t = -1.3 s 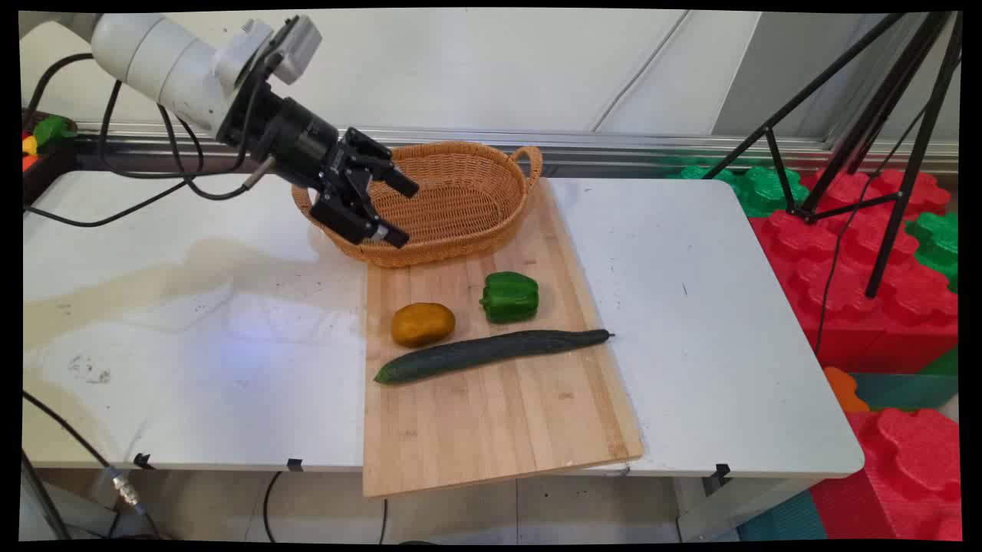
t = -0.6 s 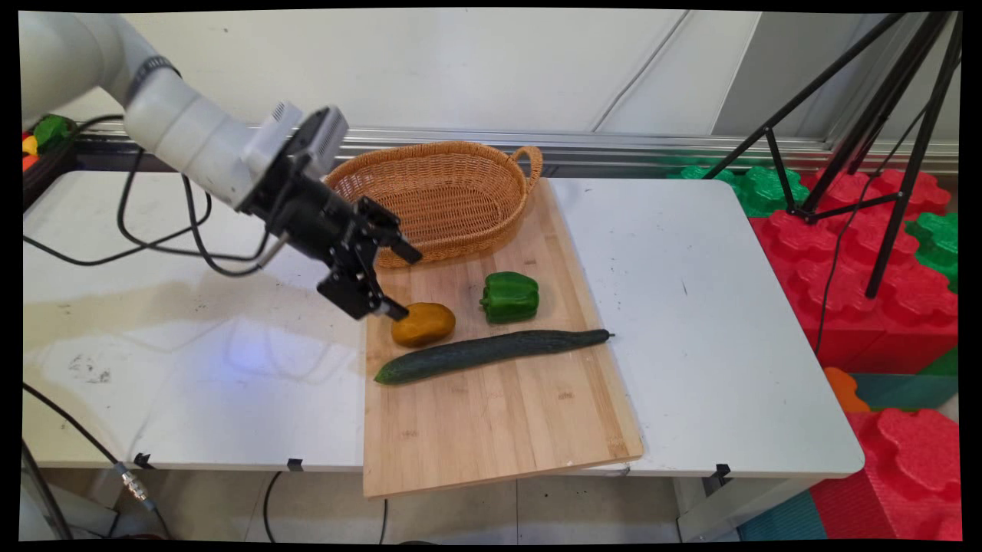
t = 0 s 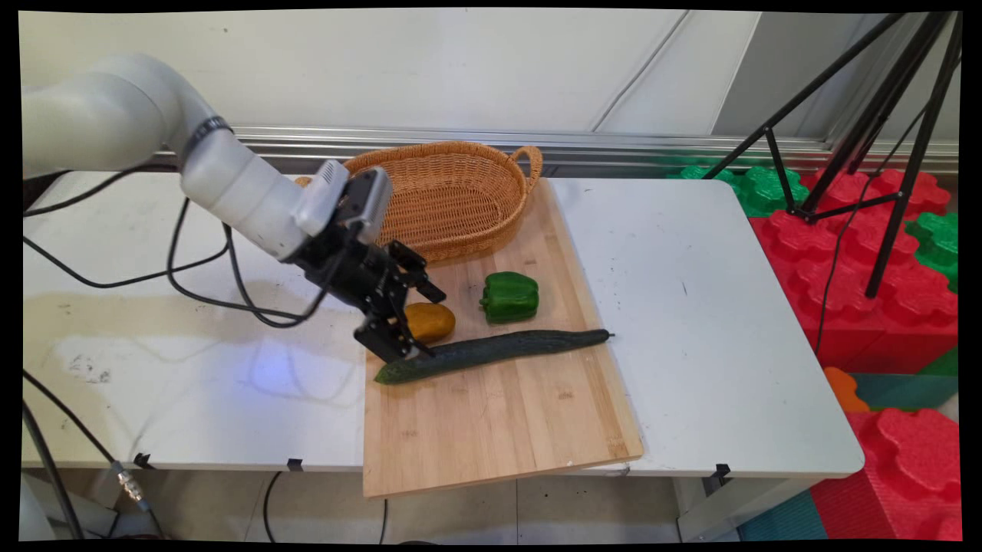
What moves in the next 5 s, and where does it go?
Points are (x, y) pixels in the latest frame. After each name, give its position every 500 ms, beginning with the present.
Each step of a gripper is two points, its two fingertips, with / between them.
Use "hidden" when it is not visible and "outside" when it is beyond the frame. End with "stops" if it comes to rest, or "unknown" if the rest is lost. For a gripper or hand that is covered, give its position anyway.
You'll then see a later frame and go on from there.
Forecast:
long dark green cucumber: (489, 350) (489, 350) (490, 351) (492, 354) (493, 345) (486, 324) (470, 297) (446, 254) (431, 197) (433, 174) (440, 167)
black robot gripper: (427, 359)/(442, 299) (459, 374)/(467, 317) (482, 379)/(484, 329) (496, 368)/(495, 340) (496, 359)/(494, 332) (484, 339)/(485, 311) (465, 312)/(470, 285) (438, 268)/(443, 241) (427, 212)/(430, 185) (431, 189)/(433, 164) (438, 182)/(439, 157)

